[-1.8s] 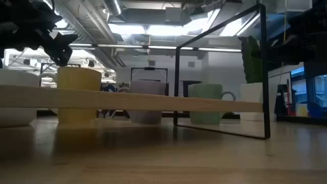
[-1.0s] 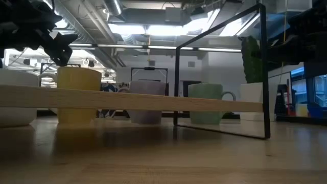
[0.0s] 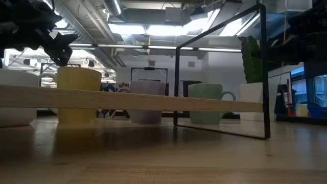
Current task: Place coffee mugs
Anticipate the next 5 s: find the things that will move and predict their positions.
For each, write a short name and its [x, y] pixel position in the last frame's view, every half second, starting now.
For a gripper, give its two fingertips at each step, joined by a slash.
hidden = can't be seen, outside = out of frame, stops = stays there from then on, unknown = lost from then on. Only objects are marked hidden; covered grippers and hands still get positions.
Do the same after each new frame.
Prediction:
white mug: [16, 98] [16, 98] [16, 98] [16, 98] [16, 98] [16, 98] [16, 98] [16, 97] [16, 95] [17, 88] [25, 55]
left gripper: [63, 66]/[78, 36] [65, 62]/[81, 31] [66, 59]/[84, 26] [66, 36]/[79, 0] [57, 21]/[79, 1] [33, 48]/[37, 39] [24, 68]/[30, 60] [16, 83]/[24, 77] [13, 80]/[21, 76] [11, 73]/[19, 71] [19, 35]/[26, 35]

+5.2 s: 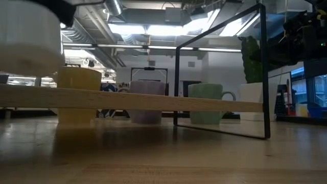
white mug: [29, 39] [40, 27] [21, 34] [4, 34] [5, 24] hidden hidden hidden hidden hidden hidden

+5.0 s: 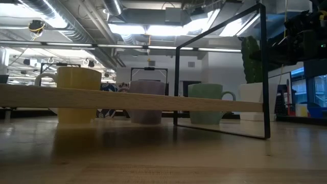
left gripper: outside outside outside outside outside outside outside outside [153, 36]/[158, 30] [155, 56]/[159, 50] [158, 82]/[162, 79]

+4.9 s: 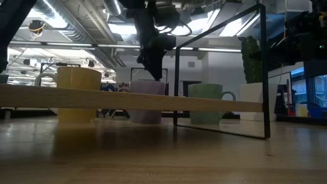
blue floral mug: hidden hidden [154, 101] [154, 101] [154, 101] [154, 98] [155, 84] [161, 61] [171, 34] [180, 29] [187, 38]
left gripper: [157, 81]/[161, 78] [160, 87]/[163, 83] [155, 90]/[159, 87] [162, 81]/[166, 77] [158, 86]/[162, 83] [152, 90]/[156, 88] [155, 77]/[158, 75] outside outside outside outside

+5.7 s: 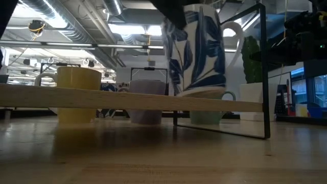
yellow mug: [76, 95] [76, 95] [76, 95] [76, 95] [76, 95] [76, 95] [76, 95] [76, 95] [76, 95] [75, 94] [80, 83]
left gripper: [181, 30]/[186, 24] [179, 29]/[184, 24] [181, 27]/[187, 22] [182, 18]/[192, 14] [179, 9]/[192, 7] [177, 6]/[191, 4] outside [140, 22]/[144, 17] [105, 44]/[110, 39] [90, 74]/[92, 70] [90, 69]/[91, 65]

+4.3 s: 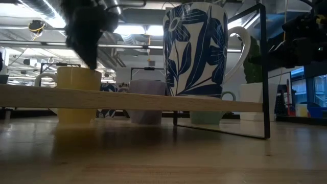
yellow mug: [76, 95] [73, 93] [101, 54] [98, 12] [100, 26] [97, 36] [90, 39] [88, 40] [89, 40] [97, 40] [84, 41]
left gripper: [93, 71]/[96, 66] [84, 79]/[87, 75] [110, 35]/[109, 31] outside outside outside outside outside outside outside outside

